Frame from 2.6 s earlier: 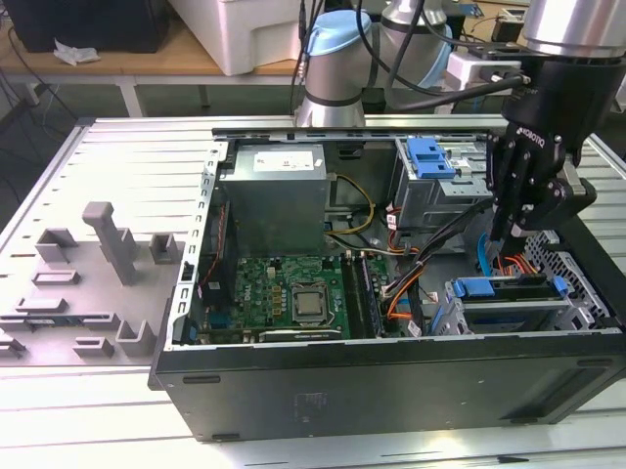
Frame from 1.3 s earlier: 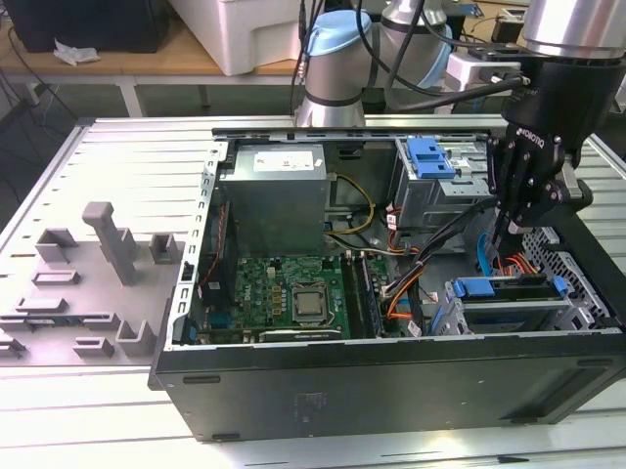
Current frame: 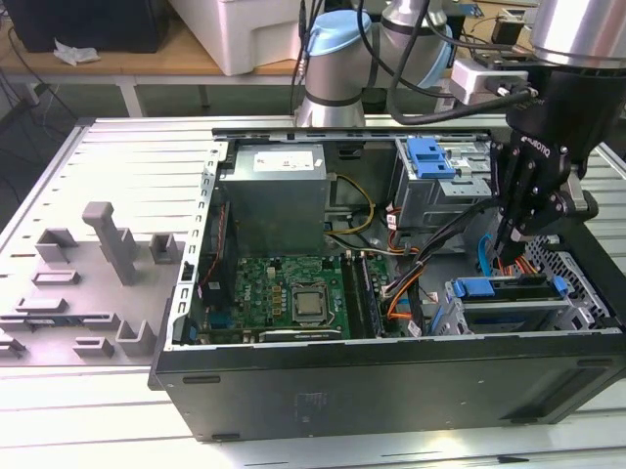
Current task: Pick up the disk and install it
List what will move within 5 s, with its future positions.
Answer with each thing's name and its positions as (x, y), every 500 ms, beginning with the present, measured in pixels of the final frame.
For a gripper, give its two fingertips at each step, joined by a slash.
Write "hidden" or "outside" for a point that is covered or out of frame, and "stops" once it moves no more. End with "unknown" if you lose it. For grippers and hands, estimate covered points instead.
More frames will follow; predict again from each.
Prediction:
gripper: (508, 247)/(511, 250) (511, 249)/(514, 253) (512, 251)/(515, 255) (513, 251)/(516, 255) (516, 253)/(519, 257) (517, 256)/(520, 260) stops

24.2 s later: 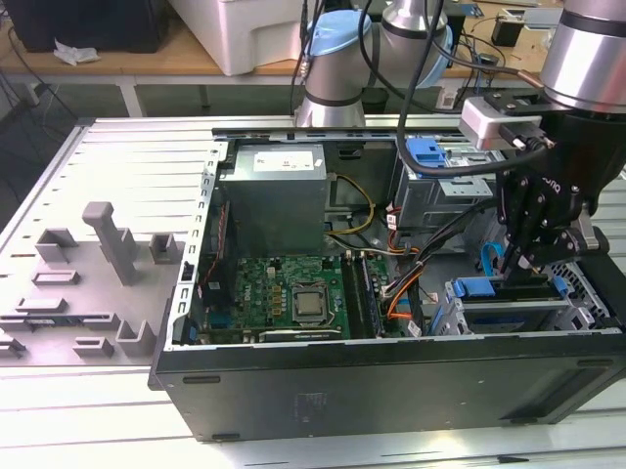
gripper: (515, 269)/(518, 273) (514, 270)/(517, 274) (514, 271)/(517, 275) (513, 271)/(517, 275) (513, 271)/(516, 275) (513, 271)/(516, 275) (511, 268)/(519, 279) (508, 262)/(524, 284) (511, 257)/(528, 279) (516, 249)/(534, 271) (518, 246)/(536, 268)

